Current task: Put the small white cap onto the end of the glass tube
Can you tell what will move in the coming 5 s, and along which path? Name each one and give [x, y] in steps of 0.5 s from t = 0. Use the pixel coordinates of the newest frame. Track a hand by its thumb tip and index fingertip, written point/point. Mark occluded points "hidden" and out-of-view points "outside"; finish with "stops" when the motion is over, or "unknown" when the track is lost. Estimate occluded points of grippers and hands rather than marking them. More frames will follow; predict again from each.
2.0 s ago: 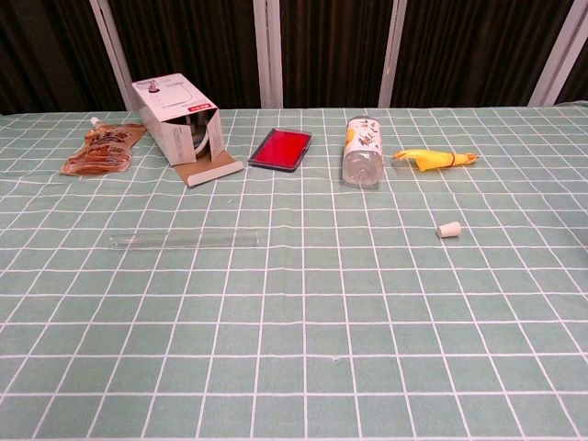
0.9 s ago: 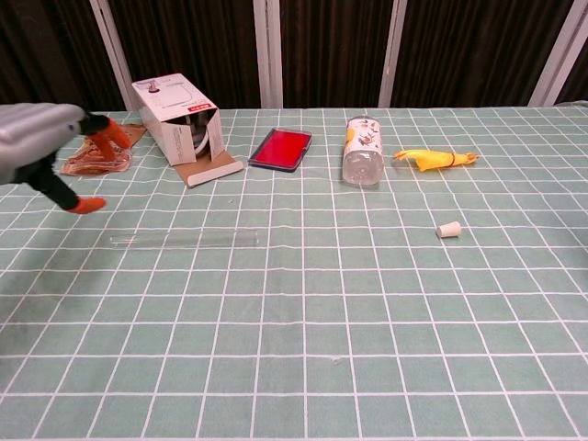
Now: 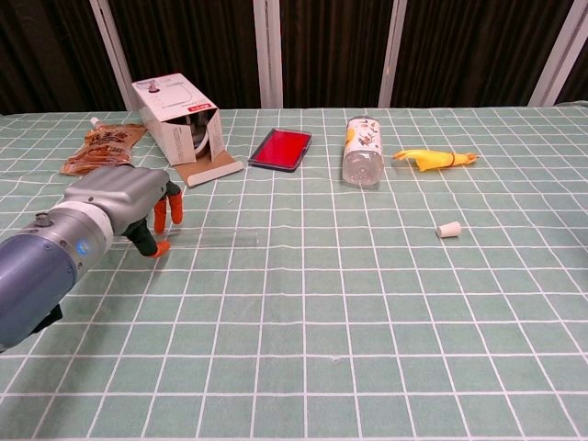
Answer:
clear glass tube: [185, 239] [185, 239] [185, 237] [198, 196] [186, 123] [161, 94] [148, 93] [145, 94] [151, 102] [188, 141] [228, 166]
small white cap: [448, 230] [448, 230] [448, 230] [448, 230] [448, 230] [448, 230] [448, 230] [449, 230] [452, 220] [467, 160] [438, 124]
left robot hand: [169, 244]/[177, 222] [169, 247]/[176, 231] [171, 247]/[177, 236] [183, 205]/[191, 192] [166, 137]/[176, 121] [142, 108]/[152, 93] [129, 108]/[140, 92] [128, 109]/[137, 93] [134, 118]/[143, 102] [171, 155]/[179, 141] [209, 183]/[216, 168]
right robot hand: outside outside outside outside [563, 207]/[540, 147] [474, 234]/[461, 204] [458, 236]/[450, 215] [456, 241]/[451, 222] [456, 228]/[456, 212] [469, 171]/[471, 152] [443, 135]/[442, 114]

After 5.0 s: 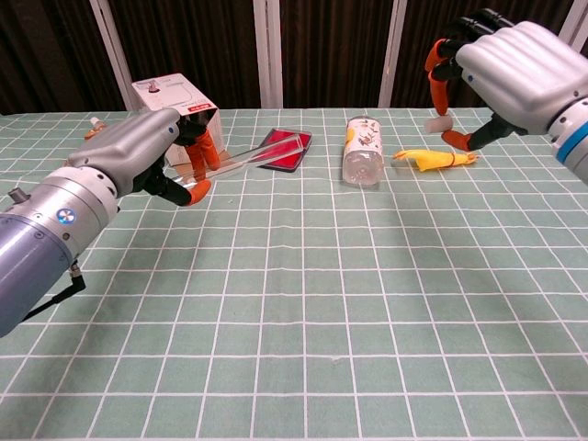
clear glass tube: [228, 166] [235, 170] [226, 179] [226, 187] [238, 195] [249, 199] [255, 199] [258, 200] [260, 201] [263, 203] [265, 202]
small white cap: [438, 124] [385, 130] [367, 133] [354, 138] [346, 147] [344, 153] [343, 158] [340, 162] [341, 166] stops
left robot hand: [209, 183]/[216, 168] [218, 188]/[222, 174] [213, 195]/[216, 183] [214, 203]/[217, 191] [227, 210]/[230, 198] [238, 214]/[240, 202] [243, 215]/[245, 203] [247, 215]/[248, 204] [248, 216]/[249, 205] [252, 219]/[253, 208] [255, 218]/[256, 208]
right robot hand: [443, 135]/[442, 114] [390, 140]/[388, 119] [374, 141]/[369, 122] [360, 147]/[356, 128] [352, 156]/[347, 137] [350, 163]/[346, 144] [349, 167]/[345, 149] [347, 170]/[343, 152] [348, 173]/[343, 156] [347, 175]/[343, 157] [347, 176]/[336, 151]

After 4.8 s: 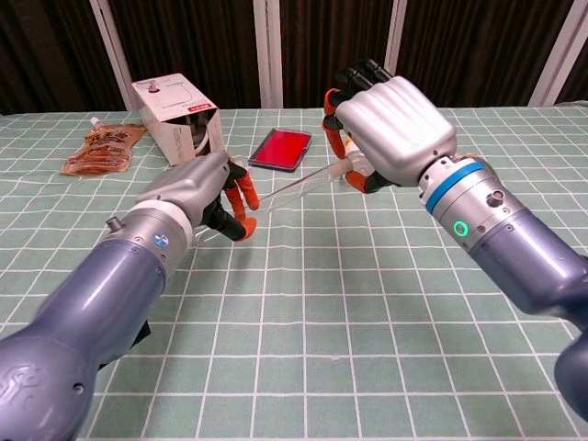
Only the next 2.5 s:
clear glass tube: [265, 203] [267, 202] [267, 201] [256, 217] [241, 241] [232, 245]
small white cap: [340, 168] [341, 170] [342, 175] [334, 204] [318, 242] [311, 252]
left robot hand: [254, 219]/[255, 209] [256, 217]/[257, 206] [256, 215]/[258, 204] [242, 226]/[248, 215] [218, 248]/[230, 222] [201, 258]/[220, 209]
right robot hand: [347, 175]/[342, 157] [347, 178]/[327, 141] [352, 181]/[317, 120] [374, 168]/[333, 78] [398, 148]/[360, 50] [413, 147]/[377, 49]

